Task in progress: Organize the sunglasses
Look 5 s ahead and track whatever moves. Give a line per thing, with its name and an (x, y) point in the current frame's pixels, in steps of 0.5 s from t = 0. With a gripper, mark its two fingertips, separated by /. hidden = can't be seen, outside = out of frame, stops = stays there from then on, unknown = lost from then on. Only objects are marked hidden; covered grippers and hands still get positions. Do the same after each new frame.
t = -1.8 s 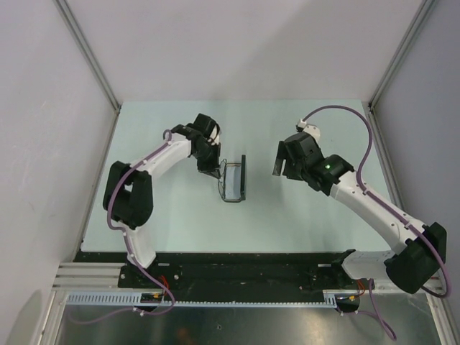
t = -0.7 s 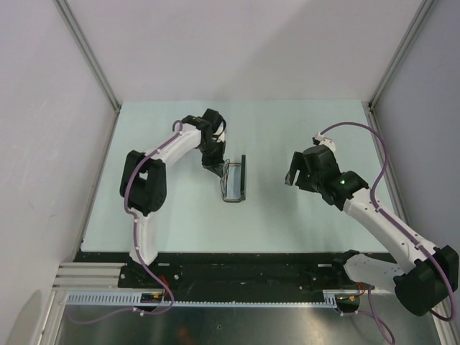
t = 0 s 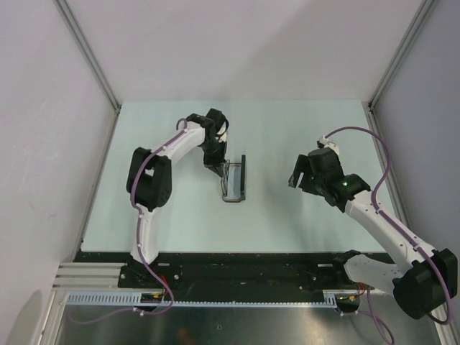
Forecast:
thin-framed sunglasses: (225, 178) (225, 179) (226, 179) (230, 180) (233, 182) stops
robot's left gripper: (222, 176)/(222, 176) (221, 176)/(224, 176) (224, 177)/(226, 177) (228, 177)/(231, 176) (229, 176)/(236, 176) (231, 176)/(237, 175) (232, 177)/(239, 176) (235, 176)/(241, 175) stops
robot's right gripper: (291, 180)/(310, 186) (292, 182)/(311, 188) (292, 183)/(311, 189) (293, 183)/(311, 189) (293, 183)/(312, 188) (292, 182)/(310, 187) (289, 183)/(308, 188) (287, 185)/(305, 190) stops

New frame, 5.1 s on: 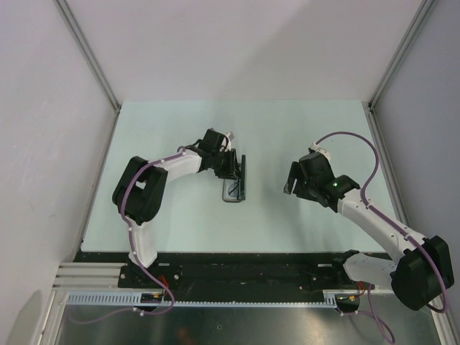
robot's left gripper: (237, 178)/(242, 178) (237, 180)/(241, 180) (235, 181)/(239, 180) (234, 176)/(241, 176) (212, 179)/(221, 177) (209, 188)/(214, 185) (214, 184)/(219, 181) (216, 183)/(220, 180) (218, 182)/(221, 180) (215, 181)/(218, 180) (208, 175)/(212, 173)
robot's right gripper: (285, 188)/(303, 193) (285, 188)/(303, 193) (285, 188)/(303, 193) (284, 189)/(302, 194) (273, 186)/(291, 190) (242, 177)/(254, 178) (242, 176)/(246, 176) (241, 174)/(242, 174) (233, 172)/(234, 173) (227, 175)/(227, 175) (222, 180)/(232, 180)

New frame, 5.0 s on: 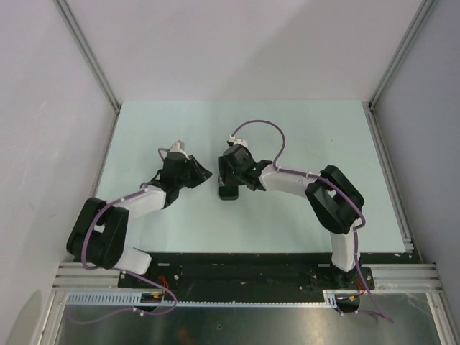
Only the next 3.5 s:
dark glasses case: (229, 180) (229, 180) (229, 180) (230, 180) (260, 176) (291, 173) stops
robot's left gripper: (206, 175)/(211, 173) (181, 173)/(195, 166) (175, 178)/(191, 169) (173, 182)/(189, 173) (172, 182)/(189, 173) (175, 183)/(194, 174) (175, 178)/(196, 169) (171, 163)/(194, 158)
robot's right gripper: (221, 180)/(234, 179) (214, 179)/(234, 175) (218, 180)/(239, 176) (222, 182)/(240, 180) (251, 178)/(268, 177) (284, 176)/(301, 175) (285, 173)/(308, 172) (327, 151)/(355, 160)

